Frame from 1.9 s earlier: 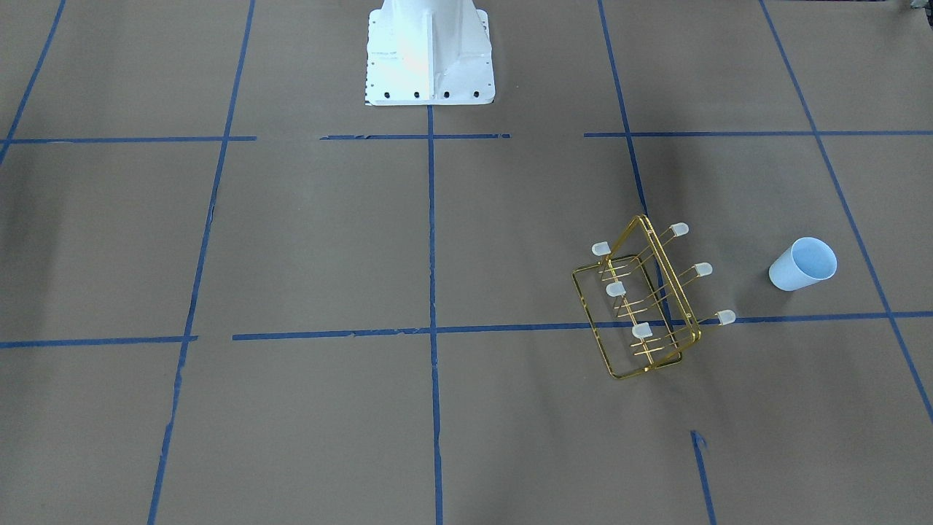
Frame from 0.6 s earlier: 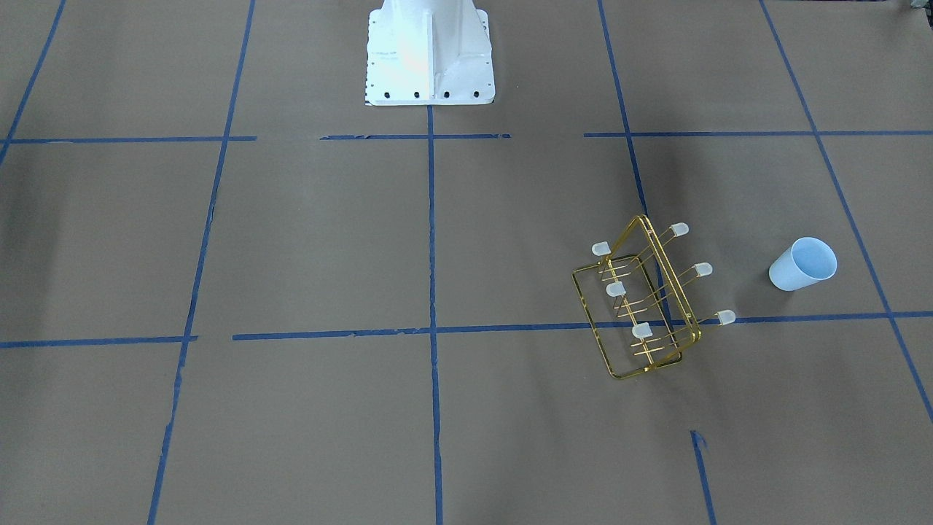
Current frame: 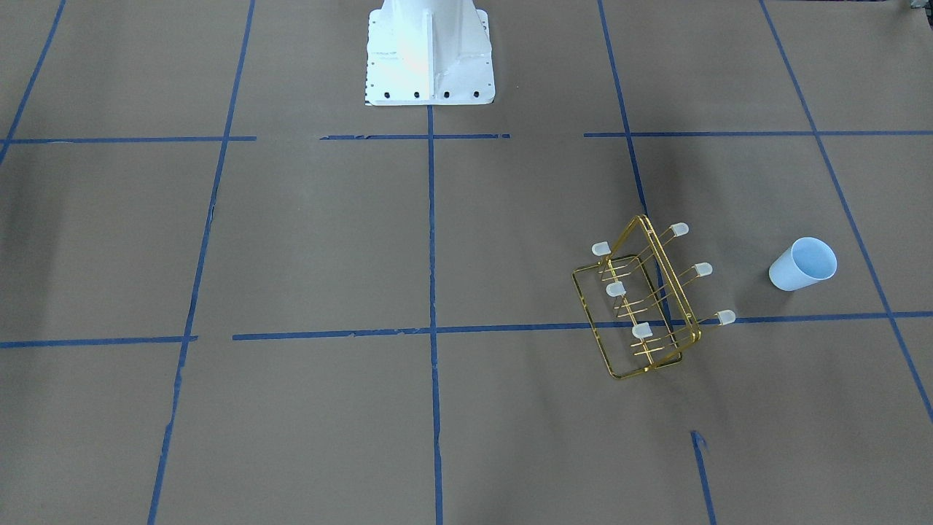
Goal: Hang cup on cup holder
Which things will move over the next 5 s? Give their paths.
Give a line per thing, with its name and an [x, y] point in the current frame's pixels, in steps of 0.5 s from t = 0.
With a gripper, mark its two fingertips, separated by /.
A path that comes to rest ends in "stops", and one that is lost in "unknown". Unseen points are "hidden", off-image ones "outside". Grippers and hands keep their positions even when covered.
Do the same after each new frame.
robot's left gripper: outside outside outside/[927, 226] [914, 230]/[856, 227] [890, 220]/[838, 223] [890, 214]/[841, 221] [848, 218]/[804, 224] [842, 222]/[796, 230] [829, 226]/[783, 234] [818, 232]/[772, 240] [811, 236]/[766, 244]

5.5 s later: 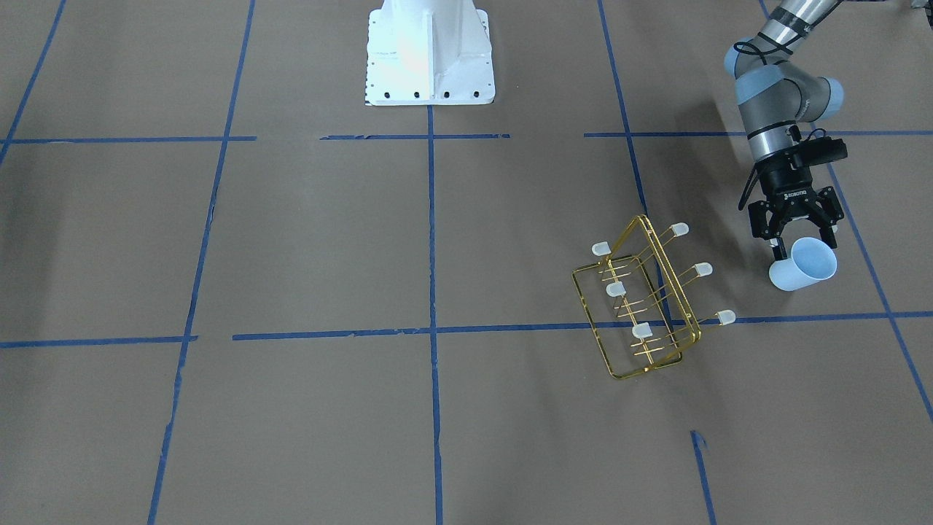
light blue cup: [803, 264] [803, 265] [803, 265] [804, 265] [805, 265] [801, 263] [800, 257] [818, 236] [836, 215] [855, 201] [876, 189]
robot's left gripper: [831, 250]/[784, 260] [830, 265]/[783, 276] [826, 272]/[780, 283] [829, 275]/[783, 286] [821, 277]/[777, 287] [815, 280]/[778, 288] [812, 274]/[776, 278] [821, 252]/[777, 257] [863, 231]/[807, 240] [918, 209]/[862, 228] outside/[927, 212]

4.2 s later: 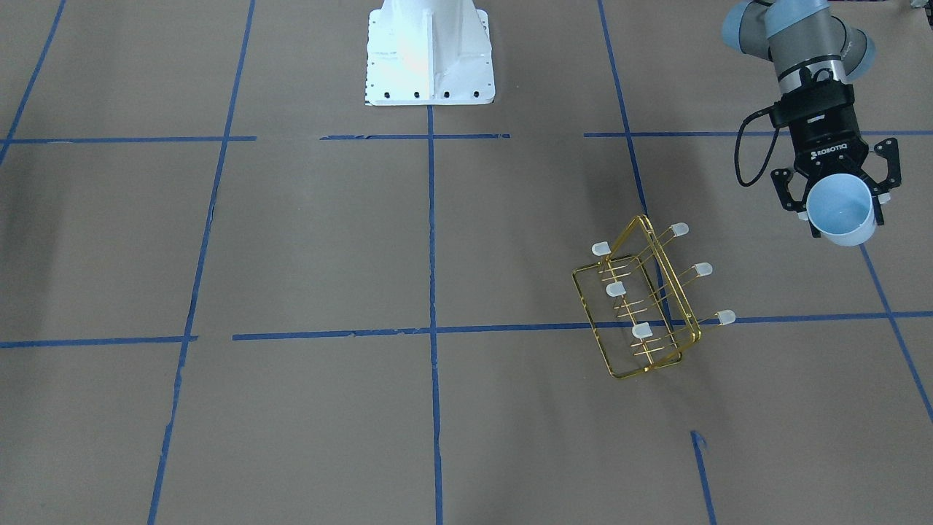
light blue cup: [841, 209] [862, 197] [883, 185] [888, 177] [837, 179] [799, 193] [768, 203] [745, 210] [721, 217] [711, 222] [701, 227]
robot's left gripper: [879, 225]/[822, 237] outside/[889, 223] outside [924, 169]/[918, 188] [844, 180]/[858, 190] [805, 188]/[827, 197] [763, 209]/[786, 216] [731, 218]/[756, 225] [719, 220]/[744, 226] [704, 226]/[730, 232] [696, 231]/[721, 237]

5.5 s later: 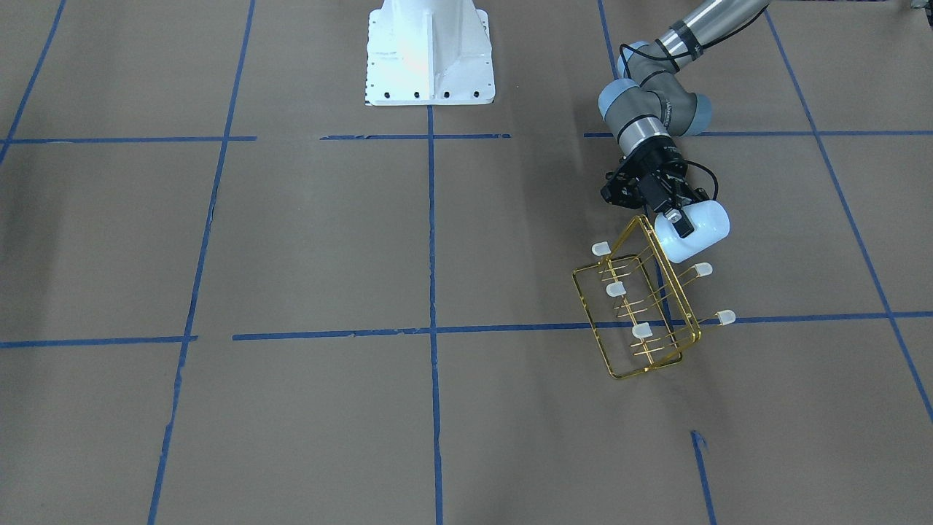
light blue cup: [691, 232] [681, 237] [671, 242] stops
robot's left gripper: [689, 235]/[715, 240] [683, 237]/[710, 242] [677, 231]/[711, 239] [698, 212]/[729, 223] [756, 173]/[779, 192] [782, 147]/[778, 183] [779, 155]/[731, 189] [741, 183]/[676, 187] [684, 189]/[629, 164] [754, 209]/[695, 178] [898, 225]/[837, 196]

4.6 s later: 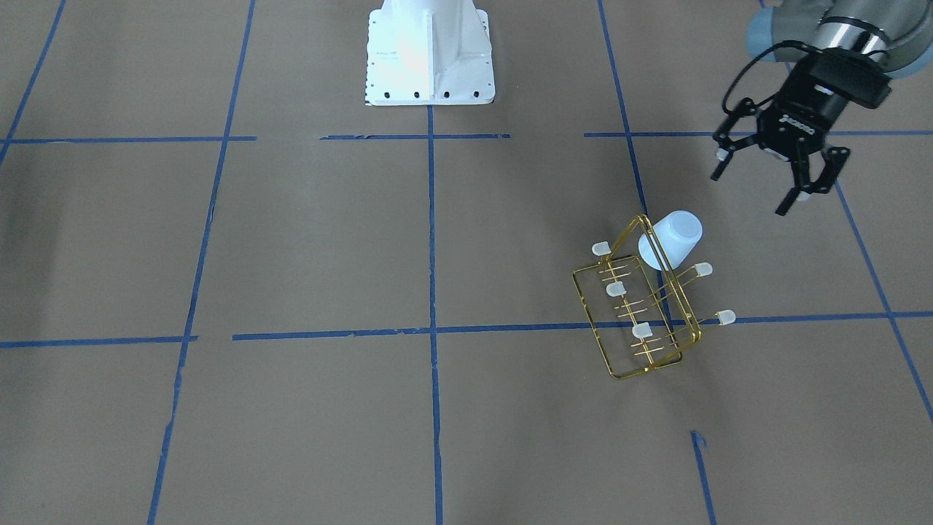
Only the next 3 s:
robot's left gripper: [776, 214]/[716, 183] [924, 224]/[862, 196] outside outside outside outside outside

